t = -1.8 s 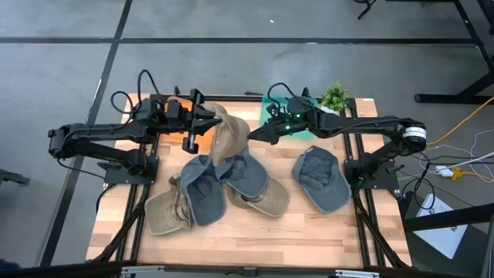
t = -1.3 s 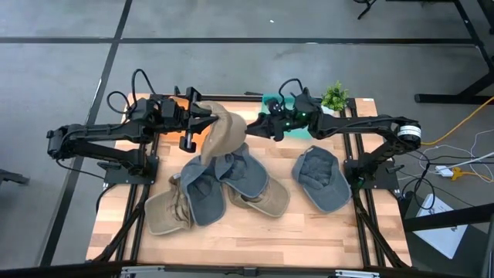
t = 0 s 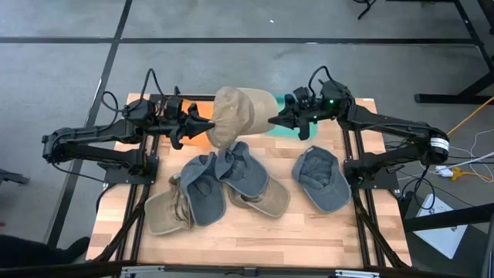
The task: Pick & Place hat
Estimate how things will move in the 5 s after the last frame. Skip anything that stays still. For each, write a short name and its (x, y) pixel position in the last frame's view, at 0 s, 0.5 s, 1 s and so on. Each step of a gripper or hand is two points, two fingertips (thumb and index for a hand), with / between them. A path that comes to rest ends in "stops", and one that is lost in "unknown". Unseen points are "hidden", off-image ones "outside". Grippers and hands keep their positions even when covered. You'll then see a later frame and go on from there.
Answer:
tan baseball cap: (242, 115) (242, 120) (240, 131) (226, 142) (227, 144) (232, 141) (233, 140) (232, 137) (240, 132) (249, 127) (274, 119)
hand on the right: outside (15, 212)/(18, 215) (32, 200)/(34, 205) (57, 183)/(58, 188) (74, 172)/(76, 176) outside outside outside outside (91, 99)/(95, 102) (86, 86)/(93, 88)
robot's left gripper: (215, 123)/(215, 124) (217, 124)/(217, 125) (218, 128)/(218, 128) (218, 128)/(218, 128) (220, 124)/(220, 125) (231, 122)/(232, 123) (234, 123)/(234, 123) stops
robot's right gripper: (268, 120)/(268, 120) (270, 128)/(270, 126) (270, 132)/(270, 125) (275, 142)/(275, 133) (265, 133)/(265, 121) (247, 132)/(248, 120) (231, 134)/(232, 122) (231, 132)/(231, 126) (233, 130)/(233, 130) (253, 116)/(253, 116) (278, 108)/(279, 107)

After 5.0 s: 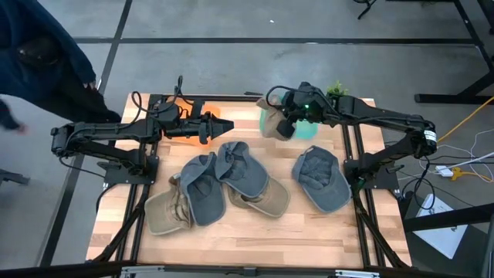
tan baseball cap: (274, 119) (294, 119) (293, 117) (292, 116) (290, 116) stops
hand on the left: (25, 127)/(27, 132) (34, 107)/(35, 111) (31, 114)/(32, 119) (32, 128)/(34, 133) (37, 144)/(39, 149) (47, 146)/(48, 151) (19, 139)/(21, 145) (7, 134)/(7, 141) (33, 114)/(30, 119) outside (36, 75)/(35, 79)
hand on the right: (86, 86)/(93, 88) (80, 64)/(86, 66) (77, 74)/(83, 77) (75, 86)/(81, 89) (75, 99)/(81, 101) (77, 96)/(83, 98) (82, 90)/(87, 94) (102, 86)/(107, 89) (115, 81)/(121, 82) (111, 77)/(117, 80) (92, 63)/(99, 67)
robot's left gripper: (234, 123)/(234, 126) (234, 124)/(234, 127) (234, 124)/(234, 127) (233, 124)/(234, 127) (233, 124)/(234, 127) (233, 124)/(234, 127) (233, 124)/(234, 127) (233, 124)/(234, 127) (234, 124)/(234, 129) (233, 131)/(234, 135) (230, 144)/(231, 150)
robot's right gripper: (278, 108)/(279, 107) (295, 105)/(295, 105) (295, 103)/(295, 102) (290, 106)/(290, 105) (288, 110)/(289, 109) (284, 115)/(286, 112) (282, 116)/(288, 110) (280, 107)/(287, 100) (274, 114)/(279, 108) (270, 134)/(274, 127) (273, 148)/(275, 139)

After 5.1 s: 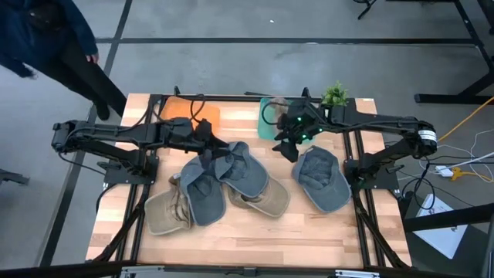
hand on the left: (36, 75)/(35, 79) (33, 77)/(33, 82) (30, 78)/(31, 84) (24, 73)/(29, 82) outside outside outside (26, 54)/(28, 62) (20, 70)/(23, 77) outside outside
hand on the right: (88, 60)/(95, 63) (83, 56)/(89, 59) (79, 52)/(85, 55) (78, 52)/(85, 56) (71, 25)/(80, 27) (67, 27)/(79, 31) (64, 38)/(77, 44) (62, 46)/(76, 54) (63, 42)/(72, 49) (55, 22)/(65, 28) (60, 11)/(72, 14)
robot's left gripper: (229, 146)/(230, 153) (230, 157)/(232, 164) (231, 162)/(233, 169) (231, 163)/(233, 169) (231, 163)/(234, 169) (230, 169)/(233, 175) stops
robot's right gripper: (273, 149)/(275, 140) (275, 153)/(276, 143) (276, 161)/(279, 152) (269, 162)/(273, 155) (260, 170)/(264, 162) (254, 171)/(258, 163) (256, 171)/(260, 163) (255, 165)/(261, 157) (257, 161)/(263, 153) (260, 168)/(265, 161) (258, 167)/(259, 166)

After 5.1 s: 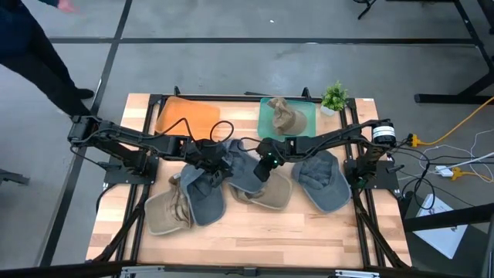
blue baseball cap: (240, 165) (239, 158) (236, 152) (241, 159) (248, 169) (247, 170) (247, 168) (247, 169) stops
tan baseball cap: (262, 188) (261, 180) (262, 162) (266, 171) (273, 182) (272, 183) (271, 180) (270, 181) stops
blue baseball cap: (321, 178) (321, 178) (321, 178) (322, 179) (328, 183) stops
hand on the left: outside (12, 111)/(13, 119) (33, 109)/(36, 117) (54, 81)/(59, 90) (60, 63)/(66, 71) (74, 45)/(77, 52) outside outside outside outside outside
hand on the right: (63, 10)/(75, 12) outside (59, 46)/(67, 50) (54, 37)/(61, 41) (59, 10)/(67, 13) (67, 11)/(72, 14) (103, 25)/(110, 28) outside outside outside outside
robot's left gripper: (230, 168)/(233, 175) (232, 157)/(234, 163) (226, 142)/(227, 148) stops
robot's right gripper: (257, 167)/(258, 166) (256, 156)/(257, 156) (255, 146)/(255, 146) (259, 152)/(260, 151) (268, 166)/(268, 165) (261, 165)/(263, 159) (261, 162)/(263, 156) (260, 159)/(262, 153) (260, 163)/(262, 158) (261, 160)/(261, 160) (255, 140)/(255, 140)

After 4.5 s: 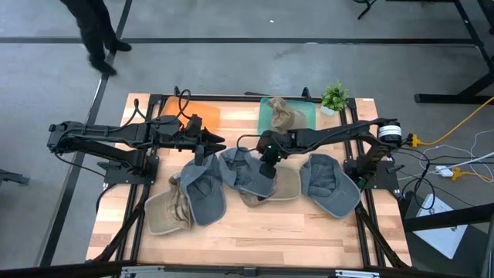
hand on the left: outside outside outside (19, 23)/(24, 30) (23, 24)/(27, 30) (25, 25)/(28, 30) (28, 28)/(31, 32) (32, 31)/(35, 35) (32, 45)/(34, 50) (27, 63)/(32, 70) outside
hand on the right: outside outside outside outside outside outside outside outside (71, 14)/(80, 18) (71, 42)/(79, 46) (55, 61)/(62, 64)
robot's right gripper: (261, 160)/(261, 160) (255, 140)/(255, 140) (253, 154)/(254, 149) (261, 164)/(264, 154) (263, 164)/(264, 156) (263, 170)/(265, 163) (264, 170)/(266, 163) (263, 168)/(265, 161) (260, 168)/(262, 162) (260, 166)/(260, 165) (256, 162)/(256, 162)

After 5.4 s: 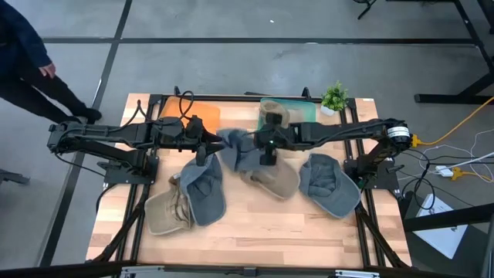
blue baseball cap: (244, 151) (240, 136) (243, 139) (245, 141) (243, 150) (242, 150) (246, 144) (248, 154) (248, 159) (247, 163) (246, 167)
tan baseball cap: (271, 174) (272, 174) (272, 172) (275, 171) (276, 174) (276, 177) (275, 179) (274, 185) (274, 187) (273, 191) (272, 195)
hand on the left: outside outside (28, 31)/(36, 41) outside (66, 72)/(70, 83) (51, 69)/(55, 81) (30, 60)/(32, 73) outside outside outside outside
hand on the right: (44, 74)/(52, 77) (47, 58)/(55, 63) (45, 52)/(52, 58) (70, 46)/(76, 50) (90, 27)/(99, 33) outside (101, 42)/(115, 47) outside (85, 9)/(96, 15) (83, 5)/(90, 11) (84, 2)/(89, 7)
robot's left gripper: (223, 140)/(225, 146) (222, 140)/(225, 147) (222, 140)/(224, 147) (222, 141)/(225, 146) (222, 141)/(225, 146) (222, 141)/(225, 146) (222, 140)/(225, 145) (222, 141)/(225, 145) (222, 140)/(225, 145) (226, 149)/(229, 155) (233, 154)/(236, 161)
robot's right gripper: (258, 138)/(258, 137) (258, 124)/(258, 124) (262, 129)/(262, 128) (259, 131)/(259, 130) (256, 136)/(256, 136) (257, 141)/(257, 141) (265, 129)/(265, 128) (271, 145)/(271, 145) (269, 152)/(269, 151) (265, 154)/(265, 154) (264, 159)/(264, 159)

